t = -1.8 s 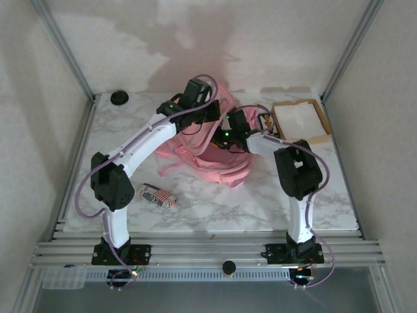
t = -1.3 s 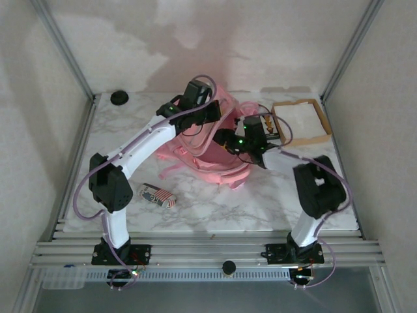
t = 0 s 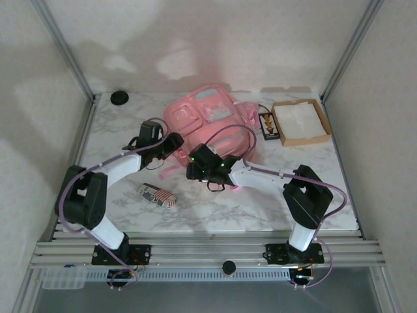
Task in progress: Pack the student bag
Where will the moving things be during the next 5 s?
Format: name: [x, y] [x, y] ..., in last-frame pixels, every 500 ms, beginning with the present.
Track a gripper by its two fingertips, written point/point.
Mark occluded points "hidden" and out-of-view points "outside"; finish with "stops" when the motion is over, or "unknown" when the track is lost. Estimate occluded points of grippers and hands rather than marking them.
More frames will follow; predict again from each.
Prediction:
robot's left gripper: [174, 148]/[182, 141] [180, 151]/[186, 145] [188, 147]/[191, 143] [193, 143]/[193, 143] stops
robot's right gripper: [191, 173]/[205, 174] [198, 169]/[211, 172] [202, 165]/[215, 168] [202, 165]/[215, 167] [197, 164]/[207, 166] [198, 166]/[208, 168] [204, 164]/[210, 166] [206, 160]/[211, 162] [209, 156]/[212, 157] [212, 157]/[214, 157] [227, 155]/[230, 156]

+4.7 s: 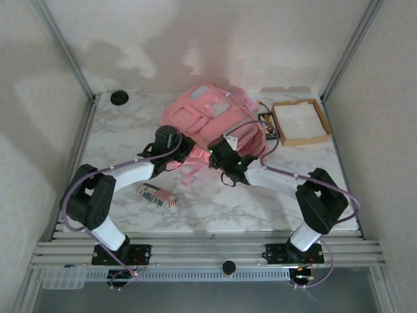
pink backpack: [212, 126] [209, 127] [201, 130] [200, 130] [199, 130] [196, 128] [193, 127] stops
robot's left gripper: [194, 143]/[194, 143] [184, 141]/[184, 141] [173, 141]/[176, 136] [190, 161]/[193, 154] [193, 164]/[196, 158] [189, 168]/[194, 161] [192, 158]/[196, 150] [196, 159]/[197, 152] [196, 156]/[195, 150] [197, 154]/[197, 154] [195, 151]/[195, 151]
robot's right gripper: [217, 156]/[219, 157] [236, 153]/[239, 154] [228, 155]/[237, 155] [223, 149]/[235, 151] [217, 147]/[233, 153] [210, 141]/[225, 152] [202, 127]/[214, 138] [201, 130]/[212, 140] [201, 130]/[212, 141] [201, 133]/[213, 142] [203, 147]/[215, 145]

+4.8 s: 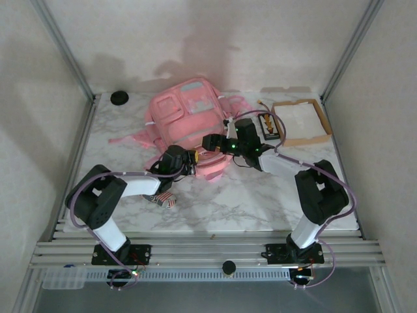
robot's left gripper: [196, 153]/[196, 153] [195, 149]/[195, 149] [194, 148]/[194, 148] [195, 148]/[195, 148] [195, 147]/[195, 147] [193, 144]/[193, 144] stops
robot's right gripper: [202, 142]/[216, 145] [204, 153]/[212, 148] [205, 154]/[212, 148] [204, 155]/[210, 150] [204, 154]/[208, 150] [204, 150]/[205, 149] [207, 149]/[207, 149] [201, 155]/[204, 152] [201, 152]/[205, 148] [197, 148]/[200, 146] [198, 152]/[203, 150]

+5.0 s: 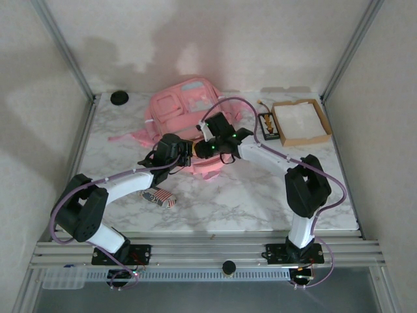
pink backpack: [191, 125] [191, 125] [191, 125] [191, 125] [188, 127] [183, 128] [181, 130] stops
robot's left gripper: [192, 144]/[192, 144] [192, 144]/[192, 144] [192, 144]/[192, 144] [192, 144]/[192, 144] [187, 145]/[187, 145] [167, 147]/[167, 147] [153, 145]/[153, 145] [149, 143]/[149, 143] [143, 144]/[146, 139] [147, 140]/[153, 131] [175, 150]/[183, 142]
robot's right gripper: [198, 151]/[203, 149] [197, 150]/[203, 148] [199, 152]/[204, 150] [201, 152]/[203, 151] [206, 152]/[206, 152] [218, 148]/[218, 148] [214, 142]/[214, 142] [218, 125]/[218, 125] [218, 125]/[225, 122] [197, 129]/[205, 120] [208, 113]/[221, 115]

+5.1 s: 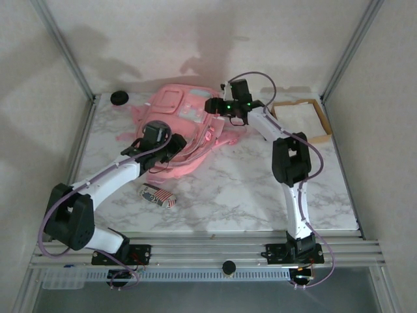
pink backpack: [179, 129] [179, 129] [179, 129] [180, 129] [188, 136] [190, 137] [190, 137] [190, 137] [189, 138] stops
robot's left gripper: [175, 149]/[183, 142] [167, 148]/[176, 140] [156, 148]/[165, 141] [157, 159]/[166, 151] [156, 148]/[165, 141] [165, 158]/[172, 152] [168, 163]/[176, 157] [169, 165]/[178, 160] [179, 165]/[186, 160] [192, 157]/[197, 152] [186, 158]/[192, 153]
robot's right gripper: [206, 108]/[217, 110] [216, 118]/[216, 118] [204, 121]/[214, 125] [206, 120]/[206, 120] [212, 143]/[218, 145] [198, 135]/[210, 135] [196, 143]/[205, 143] [197, 148]/[200, 148] [196, 143]/[196, 143] [195, 139]/[195, 139] [194, 138]/[194, 138]

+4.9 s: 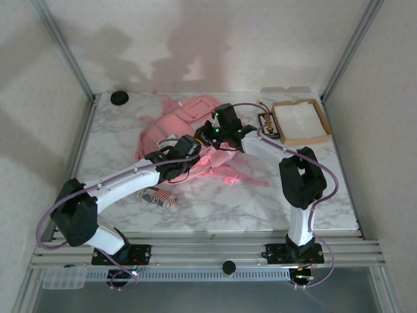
pink backpack: [186, 138] [186, 139] [186, 139] [188, 139] [189, 140] [197, 140] [195, 142] [193, 141] [191, 141] [190, 140] [198, 143]
robot's left gripper: [187, 158]/[193, 154] [186, 157]/[191, 152] [182, 158]/[186, 152] [181, 157]/[181, 157] [166, 157]/[166, 157] [165, 152]/[165, 152] [163, 151]/[163, 151] [159, 150]/[159, 150] [160, 151]/[160, 151] [158, 152]/[158, 152] [162, 150]/[162, 150]
robot's right gripper: [194, 138]/[194, 138] [192, 138]/[192, 138] [191, 139]/[191, 139] [191, 139]/[191, 139] [194, 141]/[194, 141] [201, 136]/[207, 138] [185, 156]/[191, 145] [174, 158]/[176, 145] [172, 154]/[173, 140] [170, 149]/[170, 149] [180, 151]/[180, 150]

